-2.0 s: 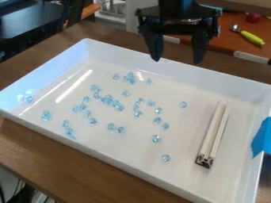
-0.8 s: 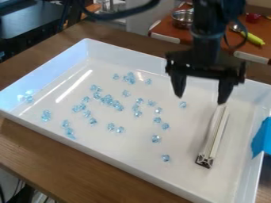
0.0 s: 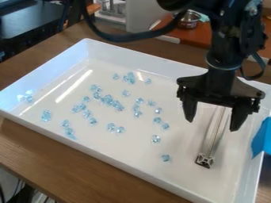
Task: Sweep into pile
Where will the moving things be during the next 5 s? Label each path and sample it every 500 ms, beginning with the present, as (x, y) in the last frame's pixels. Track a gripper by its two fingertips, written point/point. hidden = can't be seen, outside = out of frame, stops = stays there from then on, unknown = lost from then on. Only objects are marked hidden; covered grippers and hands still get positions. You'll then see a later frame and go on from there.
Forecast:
silver aluminum bar: (214, 134) (214, 134) (204, 131) (171, 121) (130, 111) (81, 102) (46, 97) (91, 80) (145, 92) (177, 117) (166, 131)
blue translucent beads: (112, 107) (112, 107) (112, 107) (111, 107) (101, 105) (79, 101) (58, 97) stops
black robot gripper: (190, 122)/(233, 131) (190, 133)/(230, 143) (193, 134)/(213, 139) (161, 124)/(180, 129) (122, 113)/(139, 119) (74, 103)/(90, 109) (38, 96)/(55, 102) (81, 79)/(99, 85) (136, 97)/(156, 101) (167, 122)/(188, 125) (157, 133)/(177, 137)

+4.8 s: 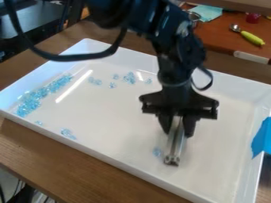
silver aluminum bar: (178, 131) (149, 130) (112, 120) (74, 109) (54, 97) (54, 80) (114, 76) (143, 89) (137, 87) (114, 79) (100, 81)
blue translucent beads: (57, 96) (57, 96) (56, 95) (54, 95) (52, 95) (50, 96) (50, 96) (50, 96) (50, 95) (47, 95) (44, 96)
black robot gripper: (168, 134)/(188, 137) (141, 132)/(160, 137) (105, 120)/(122, 126) (68, 108)/(84, 114) (46, 95)/(63, 103) (45, 77)/(62, 85) (106, 76)/(123, 82) (135, 93)/(152, 97) (129, 90)/(145, 93) (106, 85)/(123, 83) (91, 87)/(108, 82)

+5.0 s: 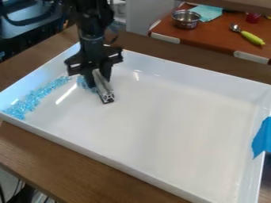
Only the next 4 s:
silver aluminum bar: (100, 81) (82, 87) (72, 86) (61, 86) (68, 81) (79, 74) (91, 71) (106, 71) (115, 71)
blue translucent beads: (44, 96) (39, 98) (34, 103) (30, 108) (31, 106) (34, 102) (36, 99) stops
white plastic tray: (147, 119) (147, 119) (145, 121) (143, 123) (145, 122) (146, 120) (148, 118) stops
black robot gripper: (91, 87)/(108, 82) (74, 94)/(90, 88) (64, 93)/(81, 88) (53, 91)/(71, 87) (60, 85)/(77, 84) (71, 77)/(87, 79) (84, 72)/(99, 77) (99, 73)/(114, 79) (108, 73)/(124, 80)

